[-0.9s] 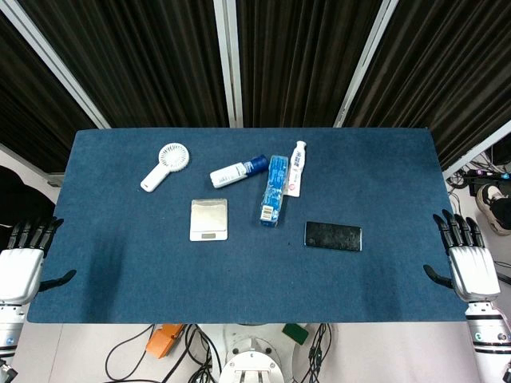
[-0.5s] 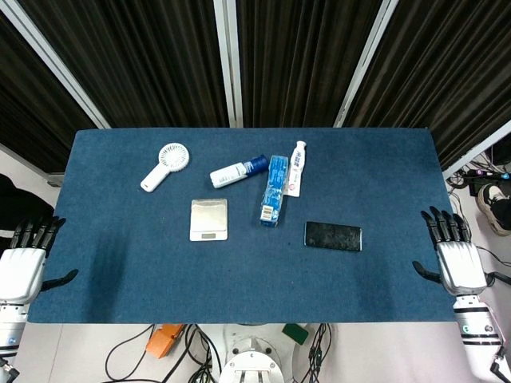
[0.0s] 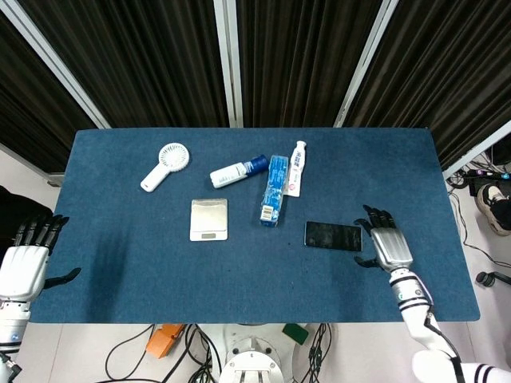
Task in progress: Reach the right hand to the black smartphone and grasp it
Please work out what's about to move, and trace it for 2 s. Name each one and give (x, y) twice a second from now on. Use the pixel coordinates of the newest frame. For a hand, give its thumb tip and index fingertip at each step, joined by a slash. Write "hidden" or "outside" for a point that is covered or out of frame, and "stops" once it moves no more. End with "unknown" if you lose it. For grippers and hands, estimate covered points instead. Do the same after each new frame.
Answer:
black smartphone with teal back: (333, 236) (333, 236) (333, 236) (335, 233) (337, 220)
right robot hand: (355, 258)/(355, 222) (338, 256)/(337, 223) (336, 253)/(335, 222) (341, 246)/(336, 221) (346, 227)/(341, 209)

